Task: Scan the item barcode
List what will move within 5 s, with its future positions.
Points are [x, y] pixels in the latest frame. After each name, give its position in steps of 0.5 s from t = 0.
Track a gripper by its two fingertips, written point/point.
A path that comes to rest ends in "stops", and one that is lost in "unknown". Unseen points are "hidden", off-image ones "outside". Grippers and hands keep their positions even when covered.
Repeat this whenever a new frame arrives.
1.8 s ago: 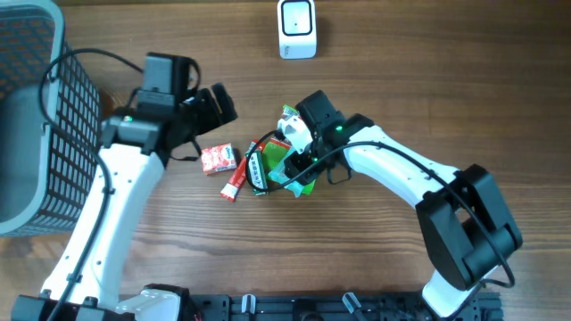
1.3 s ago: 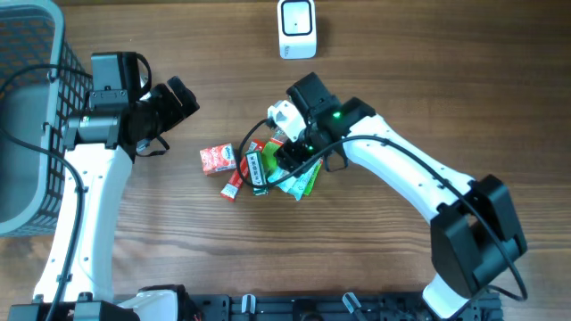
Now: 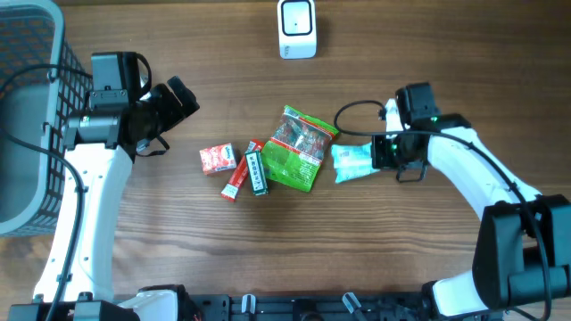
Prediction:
light teal packet: [356, 162] [356, 164] [354, 161] [348, 167] [346, 131] [343, 95] [330, 56] [313, 17] [309, 3] [312, 5] [351, 41]
right gripper: [373, 152]/[373, 162] [360, 158]/[360, 168] [364, 160]/[367, 165] [357, 165]/[360, 170] [356, 128]/[358, 137] [354, 91]/[357, 103] [336, 54]/[339, 63] [313, 16]/[317, 22] [303, 2]/[309, 7] [303, 4]/[309, 10] [343, 37]/[350, 43]

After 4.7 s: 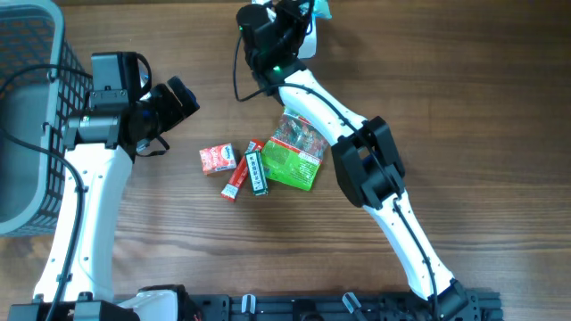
light teal packet: [313, 5] [376, 65] [439, 125] [459, 150] stops
green snack bag with clear window: [299, 148] [299, 148] [299, 148] [299, 148] [299, 149] [299, 150] [306, 152] [311, 155] [311, 154] [311, 154] [317, 158]
right gripper: [303, 4]/[309, 11] [370, 58]/[377, 65] [437, 112]/[446, 119] [409, 121]/[431, 125] [342, 137]/[359, 140] [274, 152]/[286, 155] [316, 164]/[322, 169] [295, 152]/[307, 155] [294, 171]/[306, 170] [323, 172]/[334, 174] [274, 160]/[288, 159]

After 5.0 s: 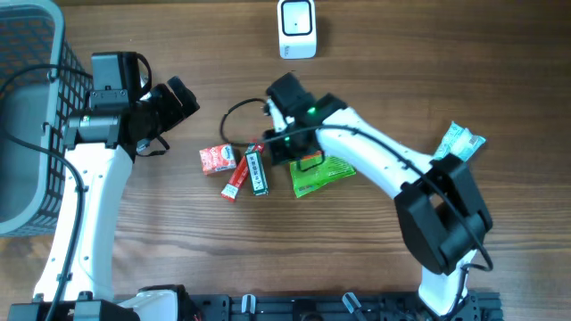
green snack bag with clear window: [317, 158] [314, 155] [315, 154] [316, 153] [322, 143] [329, 128] [332, 131] [344, 140] [348, 145] stops
right gripper: [274, 160]/[288, 159] [273, 175]/[291, 177] [279, 177]/[299, 180] [282, 176]/[303, 181] [314, 167]/[333, 175] [329, 154]/[349, 159] [299, 143]/[319, 147] [313, 149]/[330, 155] [332, 131]/[339, 142] [333, 134]/[339, 147] [337, 134]/[342, 147]

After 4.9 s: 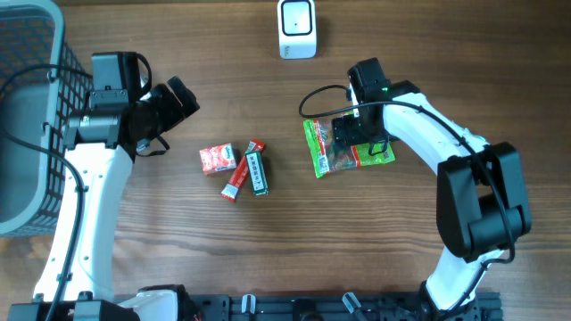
green snack bag with clear window: [348, 145] [346, 144] [351, 152] [351, 154] [352, 156] [351, 158] [347, 160] [342, 162] stops
left gripper: [176, 78]/[161, 86] [176, 78]/[161, 86] [176, 78]/[161, 86] [176, 78]/[161, 86] [176, 78]/[161, 86] [176, 78]/[161, 86] [176, 78]/[161, 86] [176, 78]/[161, 86] [201, 90]/[188, 99] [263, 120]/[256, 133] [315, 144]/[311, 160]
right gripper: [336, 133]/[342, 146] [337, 138]/[341, 151] [344, 138]/[349, 152] [344, 140]/[349, 153] [344, 143]/[349, 155] [344, 144]/[349, 157] [344, 141]/[348, 155] [343, 138]/[348, 154] [344, 137]/[350, 153] [348, 137]/[354, 153] [350, 146]/[356, 160]

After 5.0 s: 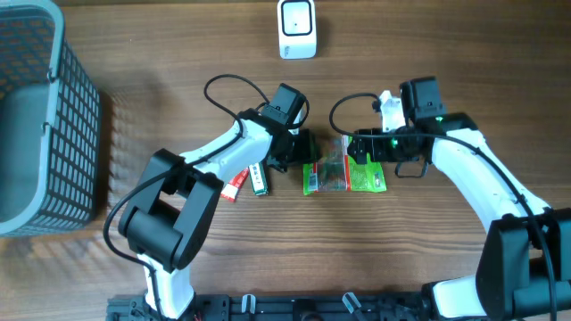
green snack bag with clear window: [344, 165] [344, 169] [337, 168] [334, 145] [337, 138] [332, 131] [323, 126] [320, 113] [318, 111] [315, 118] [312, 128]
left gripper: [315, 144]/[311, 160] [319, 150]/[315, 164] [316, 148]/[311, 161] [293, 130]/[288, 135] [318, 137]/[311, 140] [315, 128]/[308, 132] [309, 125]/[302, 129] [309, 127]/[302, 130] [309, 124]/[302, 127] [307, 124]/[301, 126] [284, 108]/[277, 112]
right gripper: [350, 146]/[356, 160] [341, 172]/[348, 179] [338, 172]/[345, 178] [346, 150]/[352, 156] [348, 139]/[354, 144] [344, 128]/[350, 133] [332, 122]/[339, 127] [330, 111]/[337, 116] [332, 115]/[340, 120] [325, 133]/[333, 137] [314, 141]/[322, 146]

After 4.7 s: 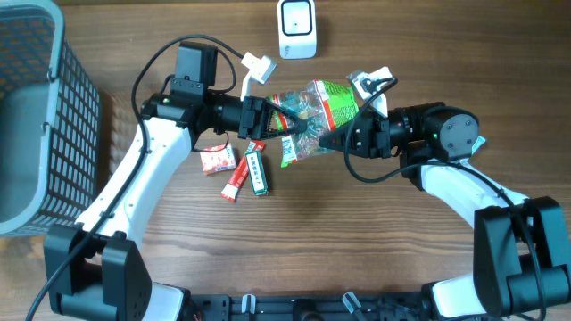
green snack bag with clear window: [314, 120] [310, 132] [326, 154] [336, 163] [336, 163] [334, 167] [335, 171] [334, 150] [325, 116] hidden hidden
left gripper: [307, 125]/[301, 128] [268, 97]/[261, 101] [213, 83]/[205, 89] [242, 111]/[234, 116] [307, 145]/[301, 149] [329, 156]/[324, 161] [306, 126]/[300, 133] [225, 75]/[218, 85] [154, 66]/[147, 79] stops
right gripper: [319, 140]/[327, 144] [311, 142]/[319, 146] [327, 161]/[333, 165] [341, 171]/[347, 176] [337, 170]/[343, 176] [332, 173]/[340, 179] [333, 177]/[341, 182] [333, 160]/[340, 166] [326, 130]/[333, 138] outside outside

